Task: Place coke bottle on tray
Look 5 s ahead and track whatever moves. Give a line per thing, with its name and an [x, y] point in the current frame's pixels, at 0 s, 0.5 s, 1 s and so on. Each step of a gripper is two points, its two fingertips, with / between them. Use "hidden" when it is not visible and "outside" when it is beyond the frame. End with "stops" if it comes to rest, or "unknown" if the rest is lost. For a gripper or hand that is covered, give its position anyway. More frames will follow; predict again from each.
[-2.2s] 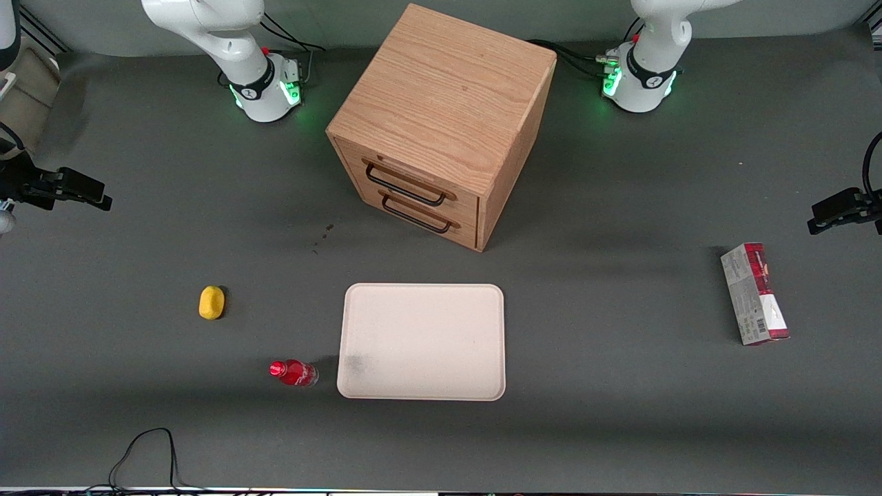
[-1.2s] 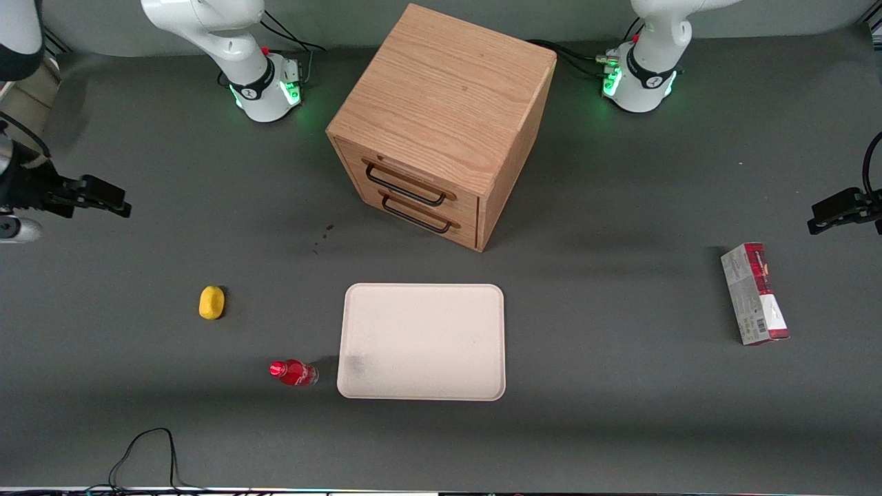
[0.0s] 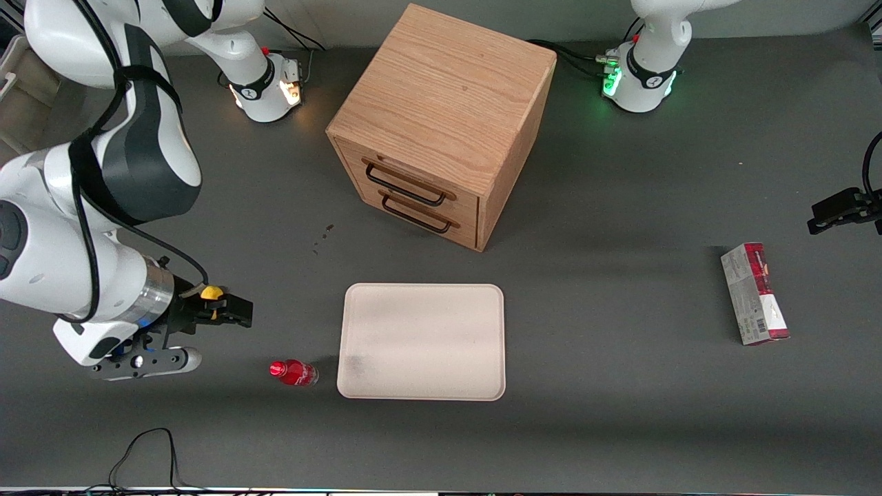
red coke bottle: [295, 372] [295, 372] [295, 372] [295, 372] [295, 372] [295, 371] [290, 363] [262, 332] [267, 305] [279, 279] [319, 286]
gripper: [197, 329]/[249, 322] [227, 365]/[274, 360] [250, 380]/[294, 375] [263, 376]/[304, 372] [268, 374]/[299, 370] [276, 371]/[291, 370] [272, 360]/[286, 359] [237, 328]/[253, 326] [187, 268]/[206, 266] [231, 260]/[250, 257] [299, 270]/[317, 267]

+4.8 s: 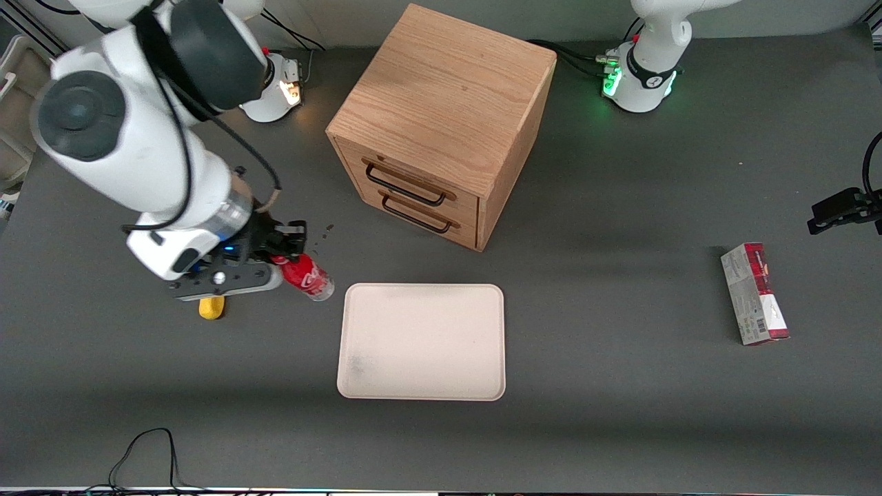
red coke bottle: [302, 274] [336, 307] [357, 344] [358, 349] stops
gripper: [276, 260]/[295, 257] [316, 298]/[334, 296] [343, 340]/[358, 338] [341, 349]/[356, 347] [343, 350]/[358, 348] [342, 351]/[364, 349] [308, 332]/[355, 327] [244, 258]/[300, 255] [161, 227]/[217, 228] [97, 211]/[151, 214] [69, 206]/[123, 209]

